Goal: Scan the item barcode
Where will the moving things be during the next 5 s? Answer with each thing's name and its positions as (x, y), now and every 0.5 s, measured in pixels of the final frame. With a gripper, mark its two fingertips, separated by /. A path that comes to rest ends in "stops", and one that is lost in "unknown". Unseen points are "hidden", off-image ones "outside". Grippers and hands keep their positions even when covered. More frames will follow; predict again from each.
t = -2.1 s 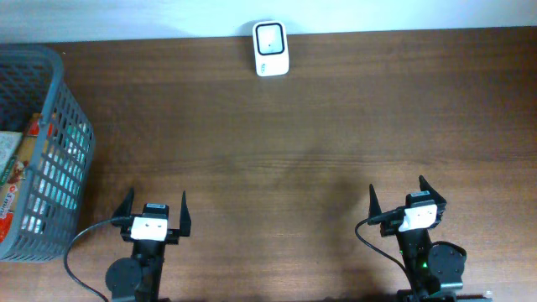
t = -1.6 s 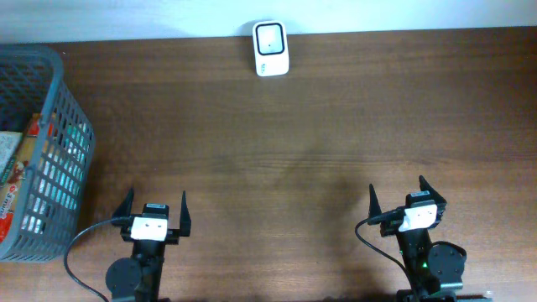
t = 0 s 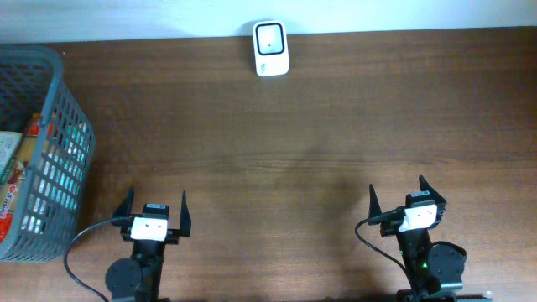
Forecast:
orange spaghetti packet: (15, 178) (15, 178) (15, 178) (15, 178) (15, 178) (15, 178) (15, 178) (14, 174) (23, 136) (37, 81) (225, 109)
robot's left gripper: (133, 189)/(180, 193) (137, 160)/(188, 177) (144, 98)/(188, 109) (76, 72)/(130, 72) outside outside/(33, 141) outside/(41, 161) (15, 164)/(25, 162) (10, 146)/(17, 144) outside/(1, 46) (240, 89)/(245, 89)

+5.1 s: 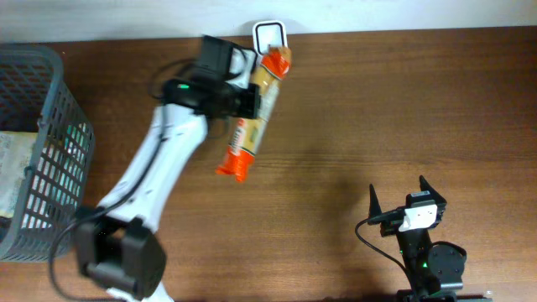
orange spaghetti packet: (254, 114) (284, 150) (294, 152) (303, 155) (309, 156) stops
white tube with gold cap: hidden hidden hidden hidden hidden hidden hidden hidden (179, 126) (203, 144) (228, 163)
robot's left gripper: (256, 100)/(260, 100) (279, 137)/(283, 136) (286, 142)/(323, 133) (77, 22)/(137, 12) outside/(1, 113) (25, 167)/(64, 158) (41, 174)/(43, 173) (7, 49)/(11, 48) (207, 143)/(210, 142) (216, 146)/(239, 142) outside/(14, 82)

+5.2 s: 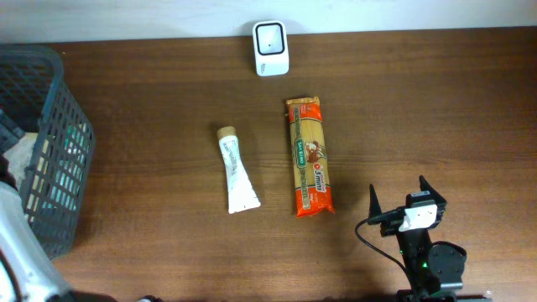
teal wipes pouch: (55, 185) (52, 181) (34, 165) (17, 125) (154, 127) (202, 176) (206, 186) stops
small green tissue pack: (76, 139) (76, 139) (76, 139) (76, 139) (76, 139) (76, 139) (76, 139) (76, 139) (76, 139) (74, 101) (124, 89)
robot's left gripper: outside (4, 166)/(37, 152) (59, 182)/(64, 180) (2, 121)/(4, 120) (172, 113)/(175, 113) (178, 156)/(212, 147) outside/(31, 43) (25, 143)/(48, 131) (65, 147)/(79, 141) (27, 99)/(27, 99) (166, 97)/(166, 97)

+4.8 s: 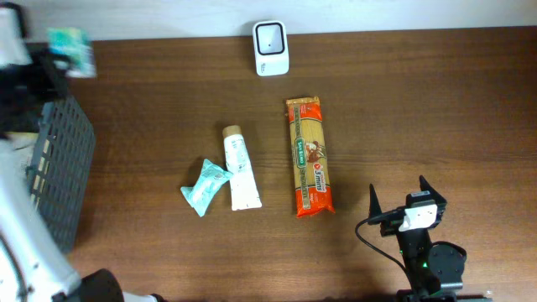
small green tissue pack: (72, 52) (202, 144) stops
pale yellow snack bag: (15, 174) (15, 174) (15, 174) (15, 174) (15, 174) (15, 174) (12, 168) (19, 167) (33, 178) (26, 175) (64, 123)
robot's left gripper: (74, 60)/(74, 60) (194, 148)/(195, 148) (109, 51)/(156, 49) outside outside/(29, 153) (18, 176)/(24, 175) (18, 160)/(18, 160) (3, 152)/(3, 152) outside/(35, 154) (33, 167)/(34, 167) outside

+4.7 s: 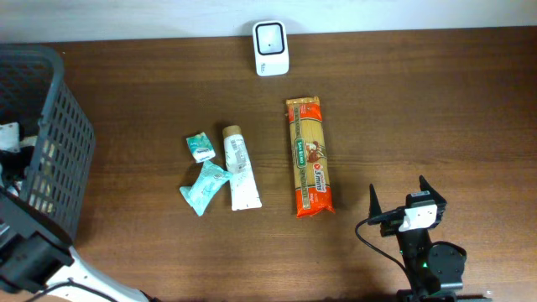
small green tissue pack: (201, 148) (201, 148) (208, 147) (227, 146) stops
pale yellow snack bag: (23, 174) (92, 89) (153, 122) (205, 150) (201, 149) (196, 149) stops
robot's left gripper: (29, 166)/(30, 166) (64, 50)/(65, 50) (169, 130)/(170, 130) (208, 143)/(209, 142) (171, 147)/(206, 136) (130, 94)/(179, 98) (39, 93)/(93, 81) stops
robot's right gripper: (372, 185)/(417, 177) (372, 185)/(417, 177) (372, 185)/(418, 177) (372, 185)/(417, 177) (372, 185)/(417, 177) (372, 185)/(417, 177) (371, 183)/(417, 173) (361, 170)/(404, 152) (316, 152)/(349, 138) (288, 158)/(308, 147) (296, 165)/(310, 157)

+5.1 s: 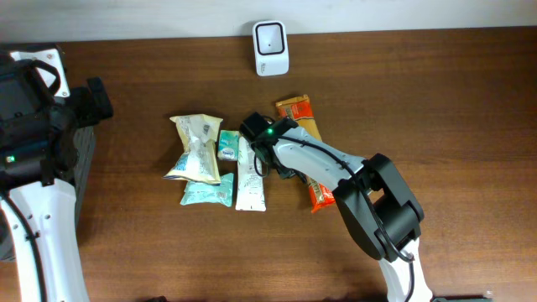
orange spaghetti packet: (310, 153) (289, 155) (301, 156) (312, 157) (314, 157) (314, 157) (305, 159) (315, 155) (320, 153) stops
robot's right gripper: (304, 159)/(306, 158) (281, 148)/(281, 148) (312, 160)/(324, 162) (304, 152)/(304, 152) (315, 156)/(328, 154) (316, 177)/(338, 174) (316, 177)/(316, 177) (341, 163)/(341, 163) (310, 179)/(329, 172) (297, 173)/(332, 160) (324, 174)/(326, 173)

